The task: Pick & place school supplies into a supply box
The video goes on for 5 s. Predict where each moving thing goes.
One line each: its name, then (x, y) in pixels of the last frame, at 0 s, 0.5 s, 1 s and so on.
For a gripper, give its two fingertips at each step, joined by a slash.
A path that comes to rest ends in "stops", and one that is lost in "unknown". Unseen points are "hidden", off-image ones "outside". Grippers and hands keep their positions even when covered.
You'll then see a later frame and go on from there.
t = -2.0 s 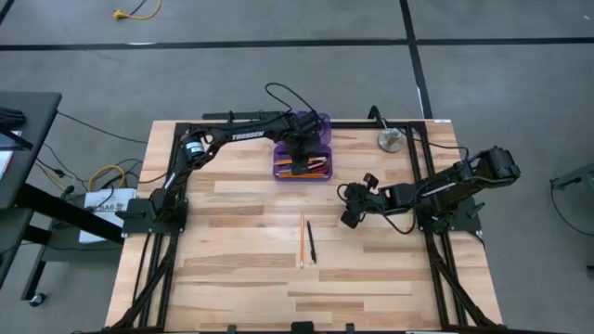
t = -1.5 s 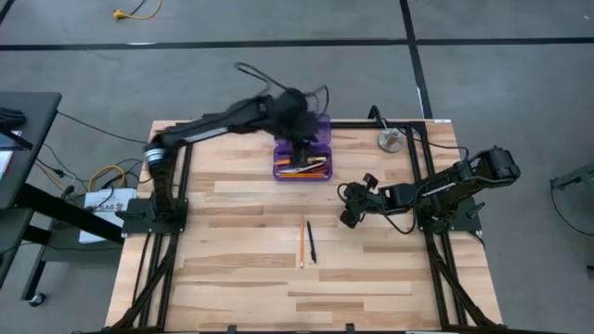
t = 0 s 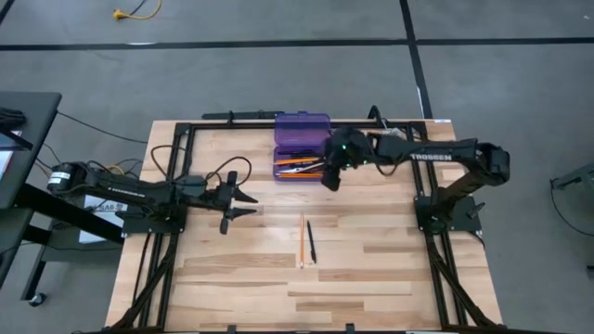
robot's left gripper: (258, 202)/(257, 210) (258, 189)/(258, 196) (257, 180)/(258, 187) (257, 178)/(258, 186) stops
robot's right gripper: (314, 167)/(316, 161) (308, 166)/(307, 159) (298, 167)/(297, 160) (295, 167)/(294, 160) (295, 166)/(294, 159) (296, 165)/(295, 158) (297, 168)/(296, 162) (297, 168)/(297, 162) (298, 168)/(298, 161) stops

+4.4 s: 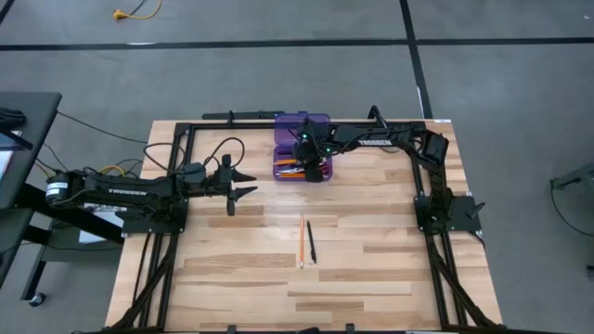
purple supply box: (303, 148) (303, 148) (303, 148) (307, 153) (314, 159) stops
white pen: (300, 170) (300, 170) (300, 170) (303, 174) (306, 179) stops
robot's left gripper: (257, 179)/(258, 187) (256, 175)/(258, 183) (256, 175)/(258, 182) (250, 167)/(254, 173) (249, 170)/(252, 177) (250, 188)/(251, 195) (249, 208)/(248, 215) stops
robot's right gripper: (299, 167)/(298, 160) (301, 165)/(301, 159) (304, 163)/(303, 157) (322, 170)/(322, 164) (326, 194)/(328, 187) (295, 228)/(300, 222) (306, 238)/(312, 234) stops

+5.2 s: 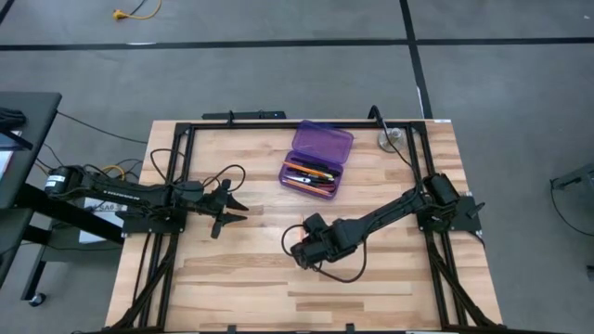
robot's left gripper: (249, 211)/(248, 218) (249, 211)/(248, 218) (249, 211)/(248, 218) (249, 211)/(248, 218) (249, 211)/(248, 218) (249, 211)/(248, 218) (249, 211)/(248, 218) (249, 211)/(248, 219) (252, 205)/(252, 213) (271, 200)/(274, 206) (303, 213)/(307, 216)
robot's right gripper: (307, 241)/(313, 237) (307, 243)/(313, 239) (309, 242)/(315, 238) (309, 244)/(315, 240) (318, 236)/(319, 236) (326, 217)/(326, 217) (309, 177)/(310, 177) (312, 176)/(314, 172) (318, 169)/(323, 157) (339, 134)/(349, 123) (352, 127)/(363, 115)

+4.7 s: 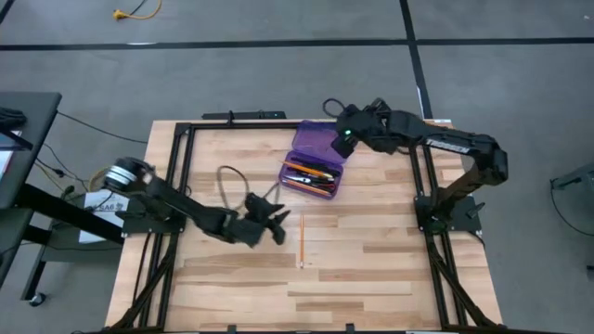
orange pencil: (302, 241) (302, 241) (302, 241) (302, 241) (302, 241) (302, 241) (302, 241) hidden hidden hidden (312, 214)
robot's left gripper: (284, 205)/(288, 210) (308, 217)/(312, 219) (311, 223)/(316, 225) (302, 227)/(309, 229) (299, 229)/(306, 231) (299, 230)/(306, 232) (299, 232)/(303, 233) (300, 231)/(301, 231) (305, 225)/(305, 225) (307, 214)/(307, 214) (320, 181)/(320, 181)
robot's right gripper: (345, 128)/(356, 117) (358, 131)/(368, 119) (364, 134)/(371, 121) (364, 134)/(371, 121) (363, 135)/(371, 121) (363, 135)/(371, 121) (363, 136)/(371, 122) (364, 136)/(371, 122) (365, 136)/(372, 121) (383, 122)/(392, 108) (398, 111)/(410, 96)

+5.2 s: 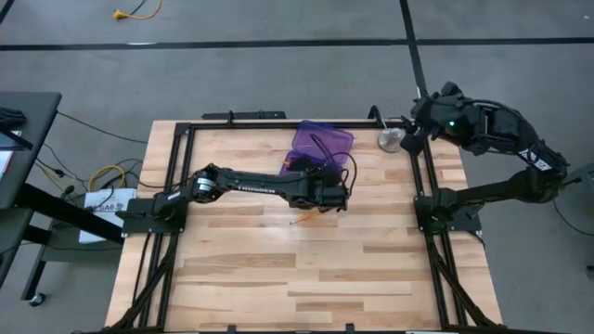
robot's left gripper: (318, 176)/(318, 176) (319, 210)/(319, 210) (320, 203)/(320, 203) (323, 204)/(323, 204) (321, 222)/(321, 222) (318, 199)/(318, 199) (321, 203)/(322, 210) (318, 208)/(319, 215) (315, 209)/(317, 216) (314, 213)/(315, 213) (319, 210)/(319, 210)
robot's right gripper: (402, 116)/(413, 101) (410, 126)/(419, 110) (419, 139)/(427, 123) (417, 140)/(425, 125) (405, 162)/(412, 148) (407, 166)/(414, 153) stops

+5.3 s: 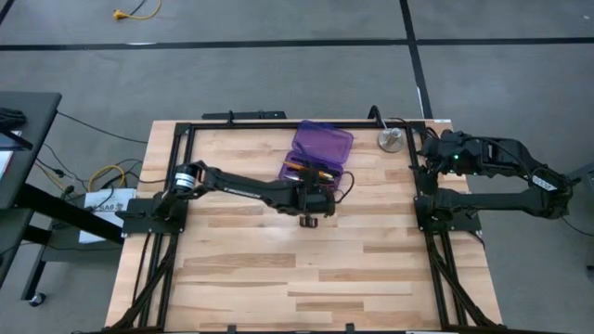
robot's left gripper: (318, 195)/(318, 195) (309, 171)/(309, 171) (310, 172)/(309, 176) (322, 165)/(321, 172) (298, 170)/(298, 177) (258, 181)/(259, 188) (242, 187)/(242, 194) (232, 186)/(232, 193) stops
robot's right gripper: (408, 167)/(415, 155) (408, 167)/(415, 154) (408, 167)/(415, 154) (407, 166)/(413, 154) (401, 166)/(406, 152) (394, 183)/(395, 169) (411, 192)/(407, 177) (412, 200)/(406, 184) (391, 210)/(386, 195) (378, 222)/(373, 208) (377, 222)/(373, 207)

